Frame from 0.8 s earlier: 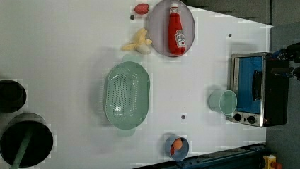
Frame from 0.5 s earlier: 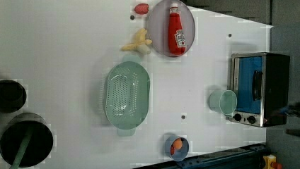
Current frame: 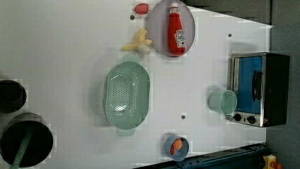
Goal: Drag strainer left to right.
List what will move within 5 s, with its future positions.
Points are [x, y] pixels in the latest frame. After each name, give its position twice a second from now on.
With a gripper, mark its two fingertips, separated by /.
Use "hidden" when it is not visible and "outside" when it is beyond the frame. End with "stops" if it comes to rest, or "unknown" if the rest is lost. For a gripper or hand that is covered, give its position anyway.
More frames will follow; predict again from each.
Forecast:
green strainer: [127, 95] [127, 95] [127, 95] [127, 95] [127, 95] [129, 95] [133, 94] [150, 90] [173, 88] [187, 87] [198, 89]
black robot gripper: outside [214, 92]/[230, 114] [146, 100]/[160, 122] [127, 87]/[133, 111] [130, 86]/[134, 108] [134, 82]/[137, 104] [140, 80]/[142, 102] [156, 78]/[157, 98] [177, 76]/[177, 96] [190, 76]/[191, 95] [199, 80]/[200, 98]

